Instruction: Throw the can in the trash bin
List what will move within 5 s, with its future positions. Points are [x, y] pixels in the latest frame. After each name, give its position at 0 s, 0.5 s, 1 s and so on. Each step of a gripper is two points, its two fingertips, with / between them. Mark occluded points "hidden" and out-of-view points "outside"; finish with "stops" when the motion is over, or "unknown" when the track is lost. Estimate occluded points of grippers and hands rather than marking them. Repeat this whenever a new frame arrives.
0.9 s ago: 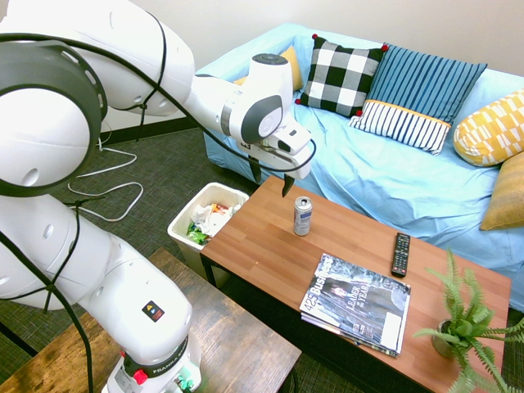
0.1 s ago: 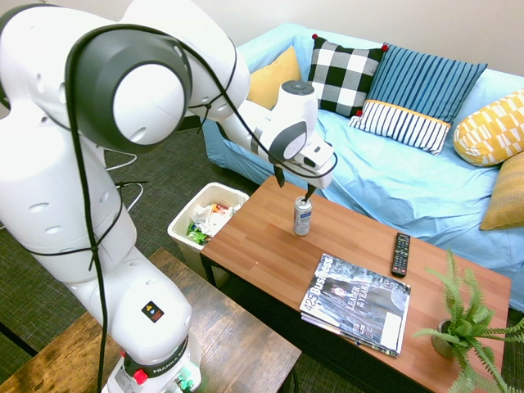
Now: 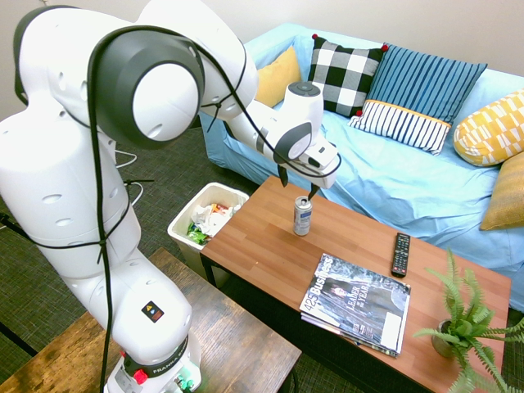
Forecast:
silver drink can: [302, 216] [302, 216] [302, 216] [302, 216] [302, 216] [303, 217] [301, 197] [279, 176] [238, 167] [216, 177] [218, 178]
gripper: [309, 198]/[287, 185] [312, 198]/[290, 186] [315, 207]/[296, 194] [315, 213]/[297, 200] [314, 217]/[296, 203] [313, 218]/[297, 206] [310, 201]/[300, 194] [280, 175]/[270, 170] [243, 166]/[233, 163] [221, 176]/[211, 173] [222, 177]/[212, 174]

